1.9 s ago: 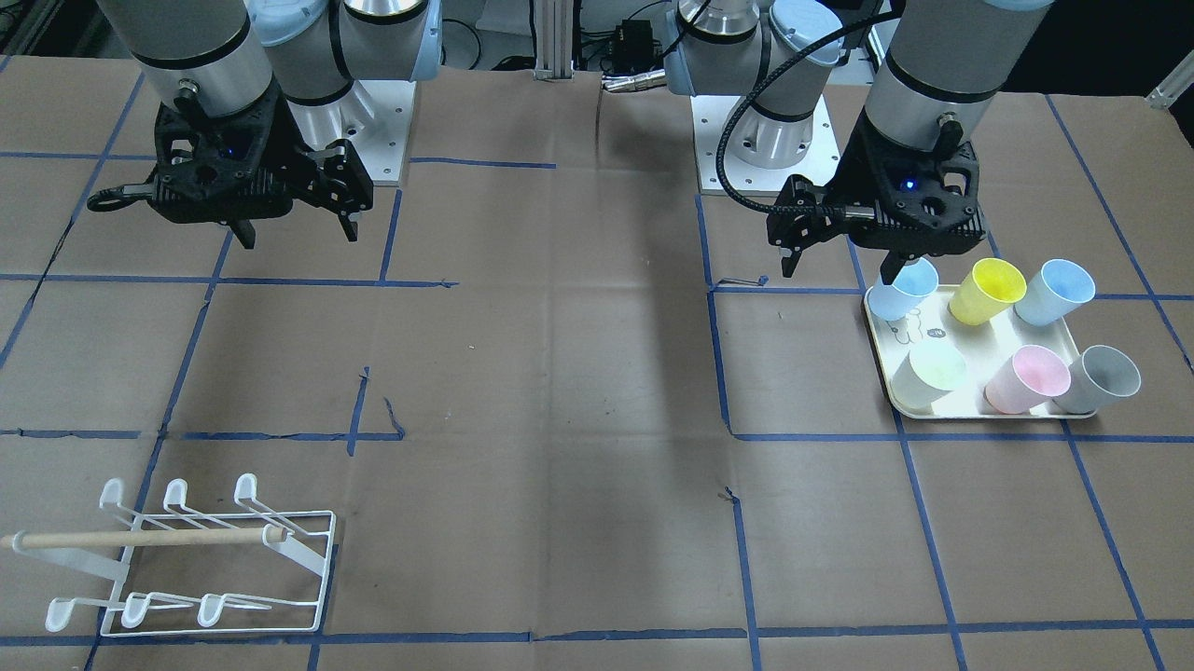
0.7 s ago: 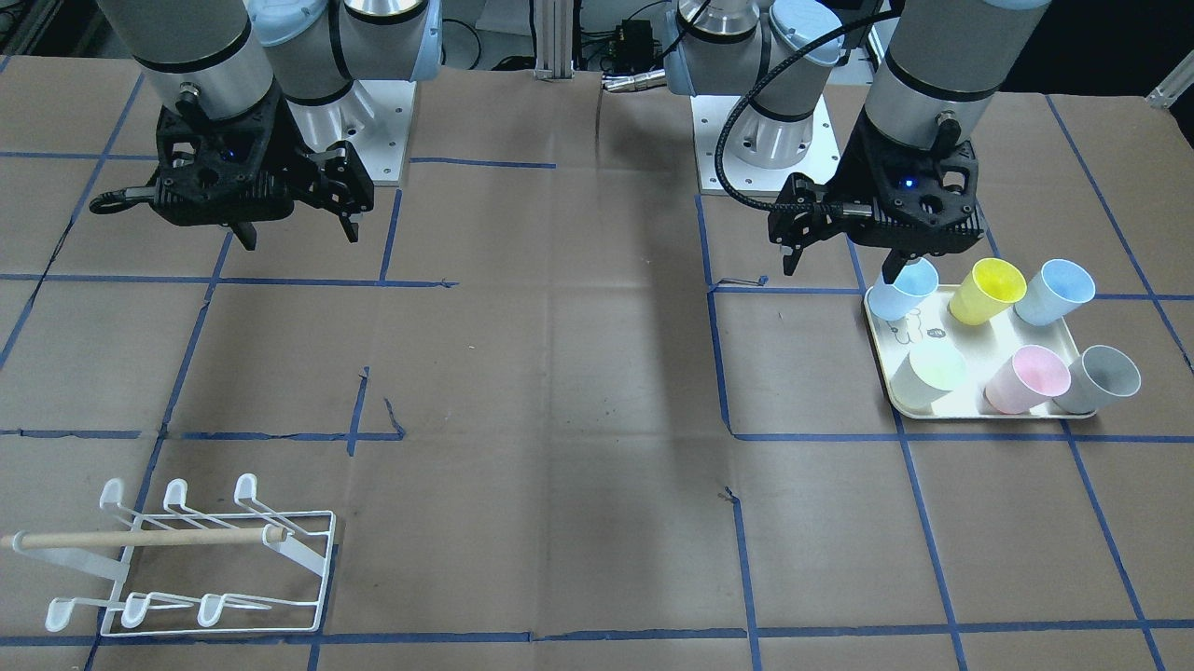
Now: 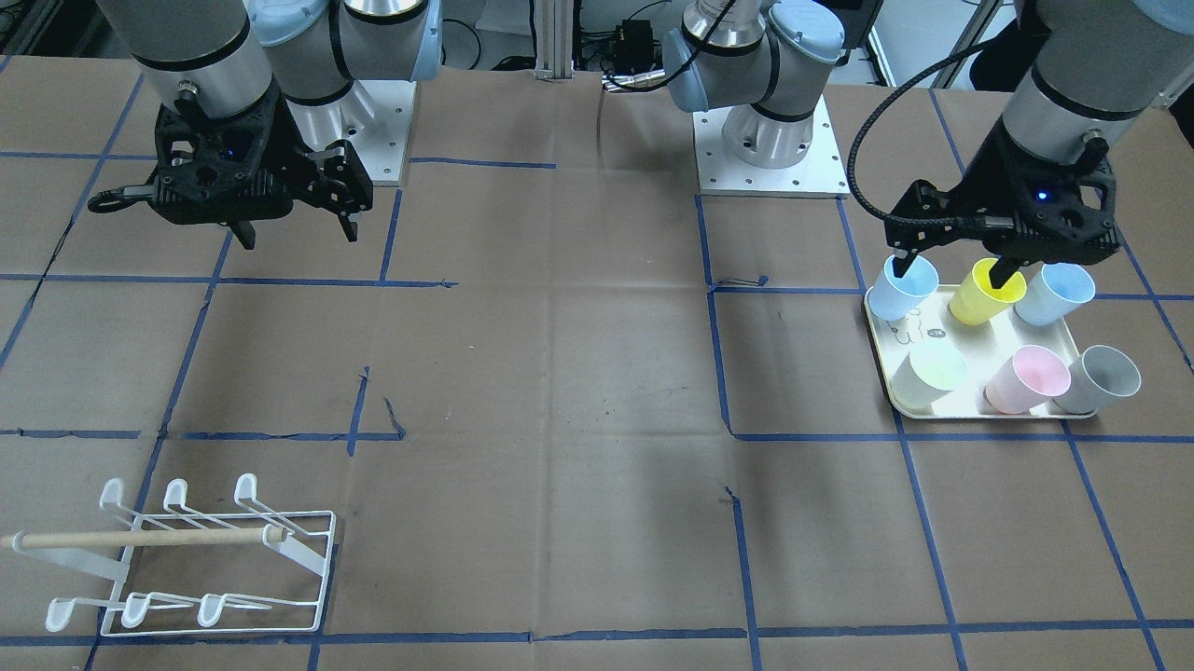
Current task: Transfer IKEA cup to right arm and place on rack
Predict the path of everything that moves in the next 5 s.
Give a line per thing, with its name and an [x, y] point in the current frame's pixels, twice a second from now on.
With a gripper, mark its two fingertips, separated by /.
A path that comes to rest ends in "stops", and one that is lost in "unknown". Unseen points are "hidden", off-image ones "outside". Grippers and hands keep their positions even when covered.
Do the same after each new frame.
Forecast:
white plastic cup: [927, 373] [927, 373] [927, 373] [927, 373] [927, 373] [935, 372] [949, 370] [964, 368] [989, 346] [1016, 321] [998, 348]
robot's left gripper: [984, 279]/[895, 270] [1019, 268]/[939, 263] [994, 277]/[919, 274] [967, 342]/[899, 340] [944, 363]/[880, 360] [941, 363]/[880, 361] [917, 366]/[902, 365] [935, 358]/[933, 358] [1000, 296]/[998, 296] [1018, 271]/[1016, 271] [979, 323]/[977, 322]
robot's right gripper: [351, 236]/[258, 242] [351, 236]/[258, 243] [351, 236]/[258, 242] [351, 236]/[258, 242] [352, 236]/[259, 243] [352, 236]/[259, 243] [352, 236]/[260, 243] [356, 238]/[263, 245] [407, 286]/[320, 304] [492, 290]/[421, 329] [513, 276]/[460, 312]

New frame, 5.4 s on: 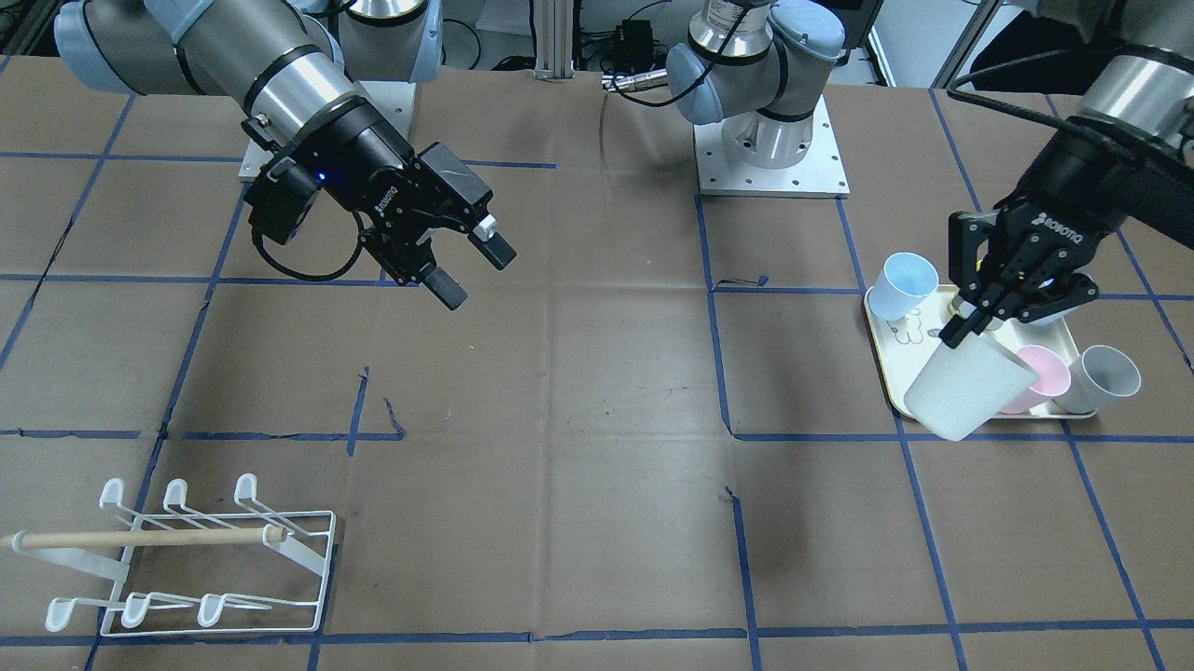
white plastic cup: [968, 386] [875, 375] [787, 362] [704, 347] [629, 333] [613, 331] [597, 329] [586, 331] [581, 338] [576, 345] [573, 346]
robot's left gripper: [908, 355]/[907, 354] [819, 327]/[817, 325] [740, 296]/[738, 294] [685, 294]/[684, 293] [628, 292]/[627, 290] [617, 288]/[616, 286] [608, 284]/[607, 282] [587, 292]/[586, 291] [591, 306]/[590, 304] [575, 303]/[574, 301] [567, 305]/[566, 303]
robot's right gripper: [499, 255]/[463, 295] [483, 225]/[464, 275] [475, 201]/[458, 263] [476, 199]/[459, 262] [483, 197]/[465, 263] [449, 260]/[433, 309] [468, 311]/[462, 331] [513, 318]/[520, 320] [518, 313]/[527, 319] [533, 319]/[540, 327] [555, 345]/[558, 350]

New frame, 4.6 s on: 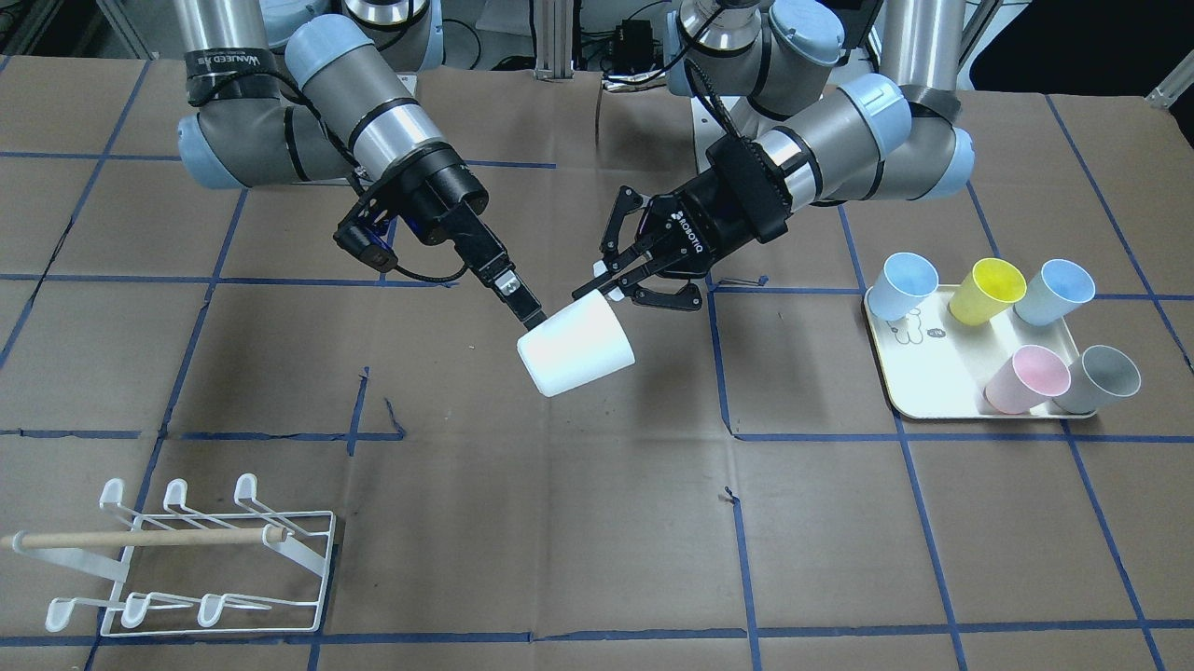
white plastic cup: [575, 347] [572, 346] [569, 345] [567, 345] [565, 347] [563, 349] [522, 371] [392, 436] [262, 502] [197, 549] [175, 584]
robot's left gripper: [571, 304]/[570, 302] [567, 305]/[566, 303] [567, 303]/[566, 302] [567, 303]/[566, 300] [581, 319]/[556, 283] [611, 326]/[557, 244] [677, 331]/[617, 251] [750, 391]/[684, 331] [819, 435]/[747, 419] [841, 359]/[760, 360] [887, 268]/[797, 268]
robot's right gripper: [541, 327]/[547, 334] [556, 350]/[559, 354] [558, 363]/[560, 365] [564, 369]/[565, 370] [566, 366]/[567, 368] [563, 369]/[564, 371] [499, 411]/[497, 420] [368, 464]/[336, 486] [249, 525]/[170, 545] [174, 577]/[81, 585] [162, 615]/[73, 621]

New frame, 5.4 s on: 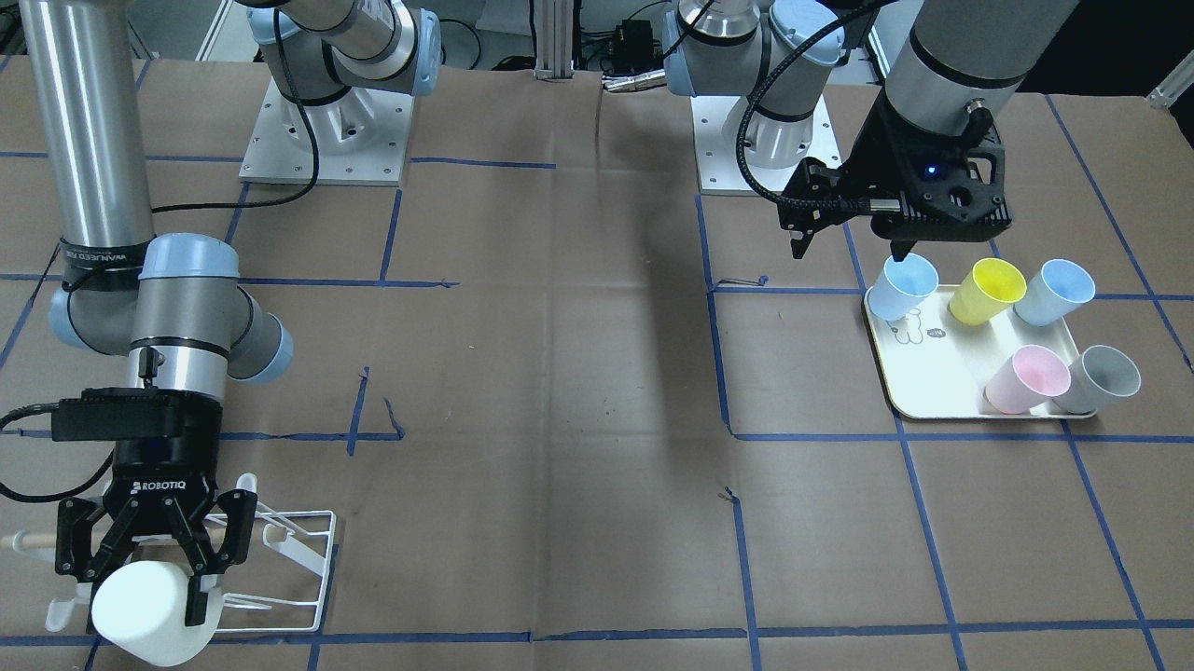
white plastic cup: [157, 611] [193, 608] [202, 606] [233, 609] stops
light blue plastic cup: [903, 285] [903, 285] [903, 285] [903, 285] [903, 285] [903, 285] [902, 286] [902, 287] [901, 289] [945, 287] [993, 286]
robot's left gripper: [893, 253]/[803, 252] [947, 236]/[866, 237] [967, 207]/[895, 208] [980, 212]/[911, 209] [946, 246]/[881, 242] [920, 267]/[860, 263] [913, 269]/[857, 265] [906, 271]/[853, 267] [890, 273]/[870, 272] [901, 276]/[899, 276] [978, 262]/[976, 262]
robot's right gripper: [183, 625]/[96, 633] [224, 622]/[142, 631] [231, 620]/[151, 628] [240, 609]/[130, 620] [223, 596]/[104, 609] [231, 549]/[96, 568] [328, 472]/[205, 508] [376, 413]/[303, 465] [411, 400]/[368, 447] [425, 392]/[392, 437] [427, 386]/[417, 421]

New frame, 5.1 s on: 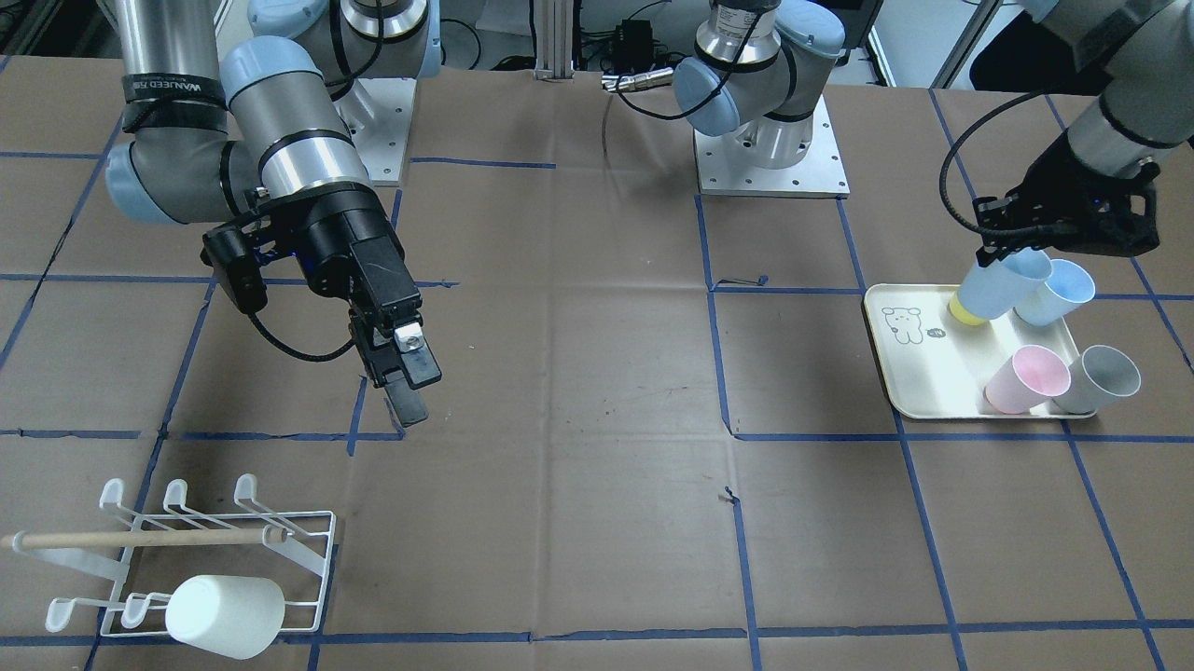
light blue plastic cup: [1002, 285] [983, 327] [953, 381] [910, 446] [813, 455] [733, 441] [670, 403] [623, 380] [601, 380] stops
robot's left gripper: [989, 258]/[987, 258] [986, 282]/[983, 281] [936, 351]/[934, 349] [890, 402]/[888, 400] [777, 416]/[774, 413] [705, 371]/[703, 368] [670, 342]/[669, 339] [615, 335]/[613, 332] [600, 338]/[598, 335] stops
robot's right gripper: [424, 386]/[416, 420] [416, 384]/[410, 419] [415, 387]/[409, 419] [410, 375]/[423, 397] [406, 357]/[436, 374] [407, 360]/[436, 376] [420, 379]/[440, 392] [474, 394]/[477, 408] [510, 410]/[507, 419] [533, 414]/[526, 420] [564, 400]/[557, 405]

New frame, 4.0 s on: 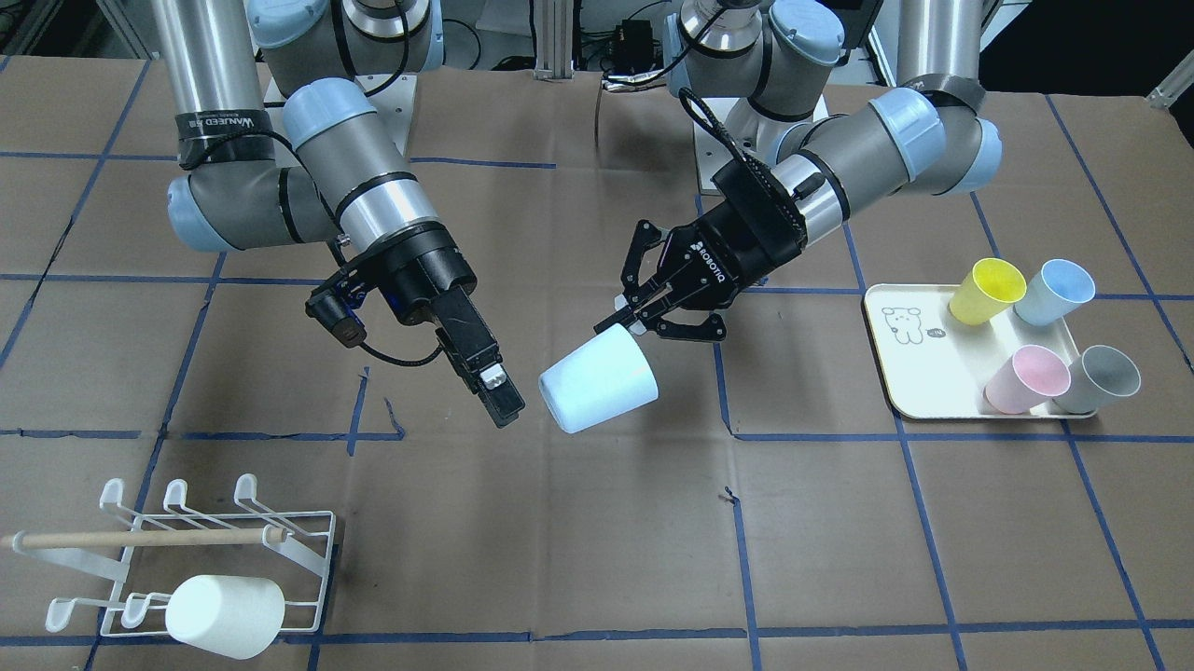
light blue plastic cup: [599, 380] [599, 380] [599, 380] [599, 380] [599, 380] [601, 380] [604, 380] [591, 387] [573, 396] [554, 405] [467, 430]
robot's left gripper: [600, 338]/[598, 335] [600, 337]/[598, 335] [600, 338]/[598, 335] [600, 338]/[598, 335] [600, 337]/[598, 335] [600, 337]/[598, 334] [600, 337]/[599, 334] [602, 339]/[597, 332] [629, 357]/[587, 297] [711, 366]/[649, 288] [817, 400]/[744, 337]
robot's right gripper: [512, 412]/[508, 420] [536, 412]/[529, 419] [567, 399]/[560, 404] [582, 398]/[573, 403] [586, 403]/[576, 407] [589, 403]/[579, 406] [602, 402]/[594, 404] [610, 398]/[601, 401] [610, 398]/[601, 401] [573, 422]/[569, 423] [463, 455]/[465, 460]

